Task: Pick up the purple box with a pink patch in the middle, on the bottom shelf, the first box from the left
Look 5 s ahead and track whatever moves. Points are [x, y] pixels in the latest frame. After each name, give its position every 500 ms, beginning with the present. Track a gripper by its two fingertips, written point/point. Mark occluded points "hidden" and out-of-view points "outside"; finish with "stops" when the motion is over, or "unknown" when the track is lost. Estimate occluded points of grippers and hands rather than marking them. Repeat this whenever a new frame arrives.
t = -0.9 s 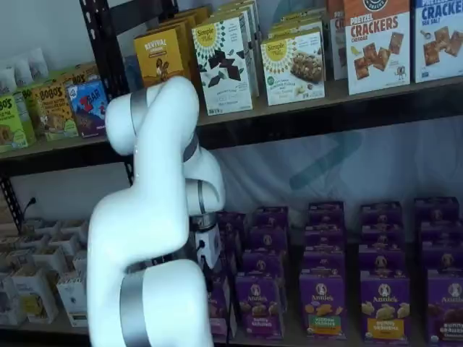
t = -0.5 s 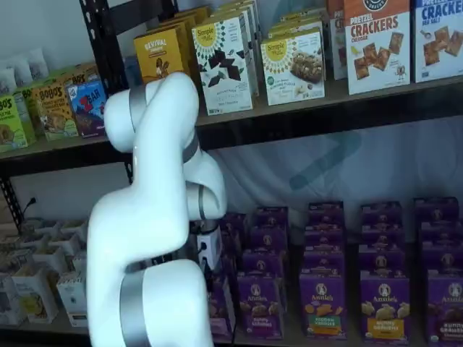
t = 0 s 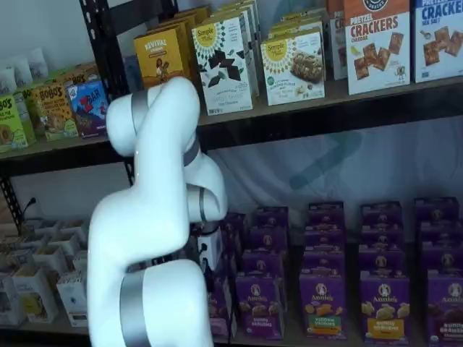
gripper: [211, 289]/[219, 267] [212, 291]/[220, 270] [213, 295]/[221, 274] [212, 300]/[220, 279] [213, 301]/[221, 280] [215, 300]/[220, 283] [216, 300]/[221, 285] [217, 299]/[221, 287] [217, 300]/[221, 289] stops

